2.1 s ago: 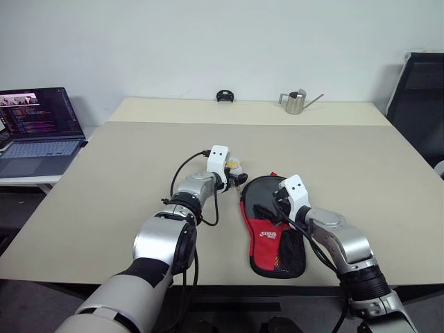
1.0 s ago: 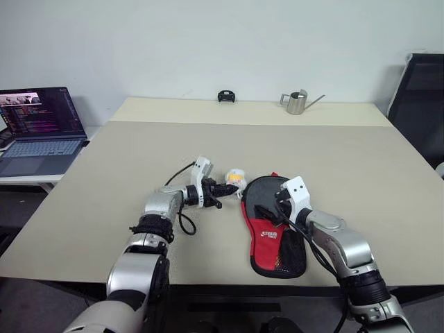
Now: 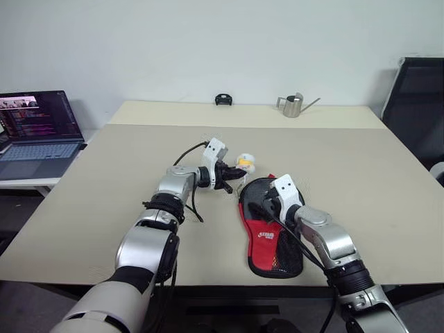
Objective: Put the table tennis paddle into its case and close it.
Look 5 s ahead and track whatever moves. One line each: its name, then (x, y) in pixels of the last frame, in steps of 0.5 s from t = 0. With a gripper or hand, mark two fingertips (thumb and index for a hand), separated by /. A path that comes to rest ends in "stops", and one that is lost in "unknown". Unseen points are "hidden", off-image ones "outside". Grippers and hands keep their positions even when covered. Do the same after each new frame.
red and grey paddle case: (272, 225) (273, 228) (274, 228) (277, 229) (283, 230) (286, 232) (286, 232) (284, 232) (282, 231) (280, 231) (278, 230)
white plush keychain: (246, 164) (253, 163) (258, 163) (266, 161) (274, 161) hidden hidden (282, 169) (277, 171) (272, 169) (267, 169)
white VR controller: hidden hidden hidden (19, 132) (54, 135) (94, 129) (110, 137) (105, 151) hidden hidden hidden
left gripper: (243, 170)/(247, 173) (249, 168)/(253, 171) (254, 168)/(258, 170) (261, 166)/(265, 169) (269, 165)/(273, 168) (274, 163)/(279, 166) (277, 159)/(281, 162) (277, 168)/(284, 172) (261, 166)/(275, 180) (241, 164)/(254, 181) (225, 166)/(236, 187)
right gripper: (248, 204)/(265, 195) (247, 206)/(264, 197) (247, 209)/(263, 199) (249, 212)/(266, 202) (257, 214)/(273, 204) (265, 219)/(280, 210) (268, 223)/(282, 214) (267, 223)/(281, 214) (267, 220)/(282, 211) (267, 216)/(284, 207) (271, 214)/(289, 205)
human hand: outside outside outside (38, 110)/(48, 134) (71, 114)/(77, 136) (109, 104)/(112, 128) (127, 114)/(128, 137) (128, 129)/(135, 150) outside outside outside

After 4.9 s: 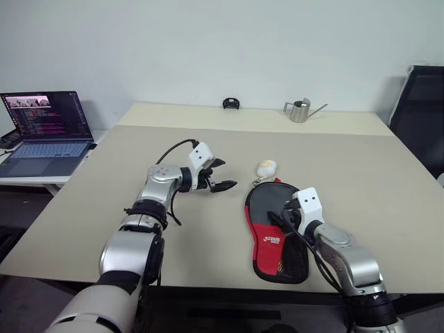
white plush keychain: (267, 169) (271, 167) (273, 165) (273, 165) (272, 165) (267, 164) (259, 163) (252, 161) stops
left gripper: (225, 162)/(237, 182) (239, 175)/(248, 200) (255, 180)/(263, 207) (267, 188)/(274, 213) (278, 195)/(285, 218) (281, 198)/(288, 220) (277, 198)/(284, 220) stops
right gripper: (267, 212)/(286, 203) (282, 216)/(300, 203) (296, 211)/(313, 194) (291, 189)/(309, 177) (285, 166)/(305, 160) (271, 162)/(291, 158) (254, 167)/(271, 161) (244, 171)/(258, 164) (252, 175)/(265, 168) (263, 172)/(275, 166) (253, 169)/(266, 163)

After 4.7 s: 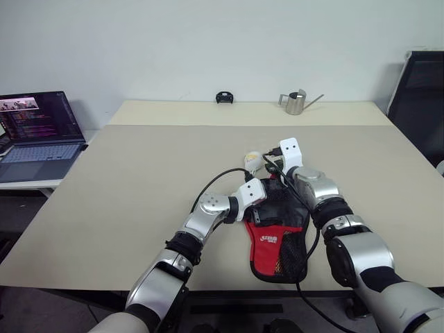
red and grey paddle case: (276, 228) (276, 228) (276, 228) (277, 228) (278, 228) (278, 228) (279, 228) (278, 228) (278, 228) (278, 228) (291, 241)
white plush keychain: (253, 162) (254, 162) (257, 163) (255, 162) (255, 161) (255, 161) (256, 160) (255, 160) (255, 160) (255, 160) (262, 171)
left gripper: (275, 198)/(282, 220) (274, 199)/(281, 221) (273, 200)/(280, 223) (271, 196)/(279, 219) (263, 187)/(273, 210) (243, 170)/(257, 191) (207, 144)/(226, 160) (219, 144)/(239, 161) (213, 147)/(232, 162) (219, 153)/(238, 167) (250, 171)/(268, 188)
right gripper: (265, 166)/(277, 162) (245, 171)/(258, 164) (261, 169)/(273, 160) (262, 158)/(278, 155) (265, 160)/(284, 156) (275, 174)/(291, 165) (274, 195)/(288, 180) (273, 193)/(287, 178) (271, 194)/(285, 178) (269, 197)/(285, 181) (273, 203)/(291, 187)

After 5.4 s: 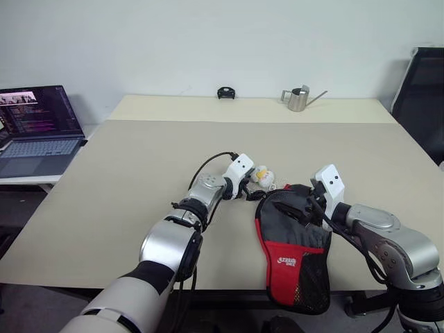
red and grey paddle case: (294, 245) (293, 243) (293, 244) (293, 245) (292, 245) (292, 245) (285, 242) (274, 238) (276, 239) (278, 240) (280, 241)
white plush keychain: (263, 176) (263, 176) (263, 176) (263, 176) (262, 176) (261, 176) (256, 176) (245, 176) (247, 176) (250, 176) (253, 176)
left gripper: (253, 171)/(267, 194) (231, 173)/(246, 188) (228, 180)/(238, 199) (231, 182)/(237, 204) (228, 182)/(234, 205) (225, 183)/(231, 207) (223, 184)/(230, 207) (223, 184)/(230, 207) (236, 188)/(243, 213) (249, 192)/(255, 219) (264, 194)/(270, 221)
right gripper: (273, 203)/(291, 187) (272, 200)/(289, 184) (275, 203)/(291, 187) (283, 207)/(300, 192) (292, 205)/(309, 194) (300, 203)/(312, 197) (297, 200)/(305, 196) (287, 196)/(291, 192) (286, 192)/(295, 186) (286, 187)/(298, 179) (290, 181)/(305, 173)

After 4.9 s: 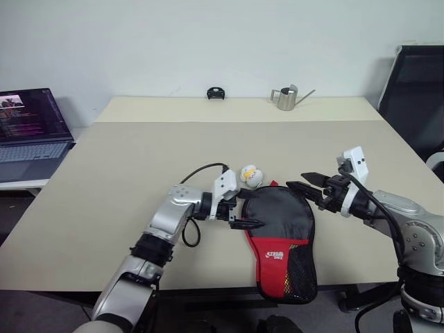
red and grey paddle case: (280, 241) (280, 241) (280, 241) (280, 241) (280, 241) (285, 242) (288, 243) (289, 243) stops
white plush keychain: (252, 176) (252, 176) (253, 176) (251, 176) (249, 176) (271, 160) (294, 155) (309, 168) (335, 183) (339, 225) (332, 267)
left gripper: (259, 196)/(266, 224) (268, 200)/(275, 227) (273, 207)/(280, 232) (274, 207)/(280, 233) (274, 208)/(280, 234) (278, 207)/(284, 233) (281, 206)/(287, 232) (282, 206)/(288, 232) stops
right gripper: (286, 183)/(300, 174) (281, 172)/(298, 164) (263, 164)/(282, 157) (250, 172)/(267, 165) (238, 180)/(253, 173) (263, 160)/(270, 156) (287, 152)/(294, 148) (302, 164)/(308, 160) (326, 179)/(331, 175) (326, 220)/(333, 213) (317, 262)/(325, 252)

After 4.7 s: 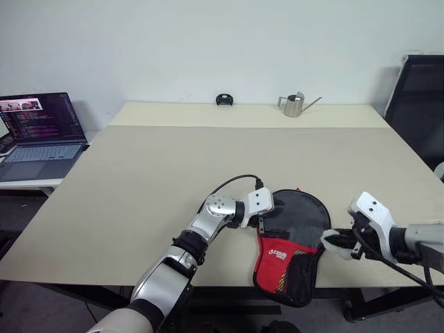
red and grey paddle case: (291, 245) (291, 245) (291, 245) (290, 245) (289, 245) (284, 242) (275, 239) (260, 219) (262, 225) (266, 226) (266, 226)
white plush keychain: (339, 244) (327, 282) (318, 276) (320, 291) (322, 305) (323, 300) (321, 293) (310, 260) (315, 259) (320, 262) (320, 262)
left gripper: (284, 205)/(290, 234) (284, 205)/(290, 234) (284, 205)/(290, 234) (269, 191)/(276, 220) (254, 178)/(262, 206) (235, 181)/(244, 207) (229, 182)/(238, 207) (226, 181)/(235, 207) (227, 182)/(237, 209) (245, 182)/(253, 210) (273, 187)/(279, 214)
right gripper: (324, 239)/(332, 231) (312, 277)/(320, 266) (300, 272)/(311, 253) (302, 234)/(314, 221) (304, 196)/(317, 188) (295, 197)/(305, 190) (284, 192)/(291, 187) (267, 173)/(272, 169) (265, 182)/(274, 176) (271, 149)/(285, 140) (304, 198)/(317, 186)

